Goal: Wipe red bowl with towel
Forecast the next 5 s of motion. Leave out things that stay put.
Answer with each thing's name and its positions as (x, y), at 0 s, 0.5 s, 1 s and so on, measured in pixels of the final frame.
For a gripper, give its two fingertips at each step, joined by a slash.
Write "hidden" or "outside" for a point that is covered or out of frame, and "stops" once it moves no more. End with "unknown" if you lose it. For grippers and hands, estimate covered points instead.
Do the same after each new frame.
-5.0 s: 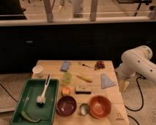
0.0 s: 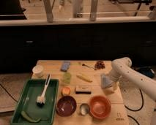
robot's right gripper: (114, 90)/(106, 78) (115, 91)/(106, 78) (115, 91)/(106, 79) (115, 92)/(106, 80) (115, 92)/(106, 80) (116, 93)/(107, 80) (116, 93)/(107, 81) (116, 93)/(107, 81) (117, 92)/(107, 80) (115, 91)/(105, 79) (114, 91)/(104, 79)

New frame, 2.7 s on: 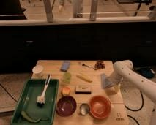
light blue-grey towel: (107, 82) (107, 82) (107, 82) (107, 82) (107, 82) (107, 82) (107, 84) (107, 85) (107, 86) (107, 88) (107, 89)
robot's right gripper: (116, 93)/(107, 80) (116, 93)/(107, 81) (116, 93)/(107, 81) (116, 92)/(106, 80) (115, 91)/(105, 79) (114, 90)/(104, 79) (111, 88)/(106, 83) (109, 85)/(108, 84) (111, 84)/(111, 83) (113, 82)/(112, 81) (113, 82)/(113, 81)

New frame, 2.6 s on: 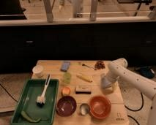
light blue-grey towel: (107, 82) (107, 84) (107, 85) (107, 86) (107, 88) (107, 89) (107, 91) (107, 92) (107, 93) (107, 95) (106, 96)
robot's right gripper: (113, 90)/(104, 80) (110, 87)/(107, 83) (109, 85)/(109, 84) (112, 83)/(111, 83) (113, 82)/(112, 81) (113, 82)/(112, 81) (114, 84)/(113, 84) (113, 87)/(112, 86) (112, 90)/(111, 90) (111, 94)/(110, 93) (106, 98)/(105, 98)

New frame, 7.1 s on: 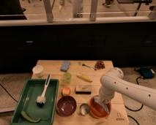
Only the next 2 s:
light blue-grey towel: (102, 103) (102, 104) (101, 104) (100, 108) (99, 112)
robot's right gripper: (105, 104)/(102, 103) (105, 104)/(102, 104) (104, 104)/(103, 104) (101, 106)/(100, 106) (102, 111)/(101, 112)

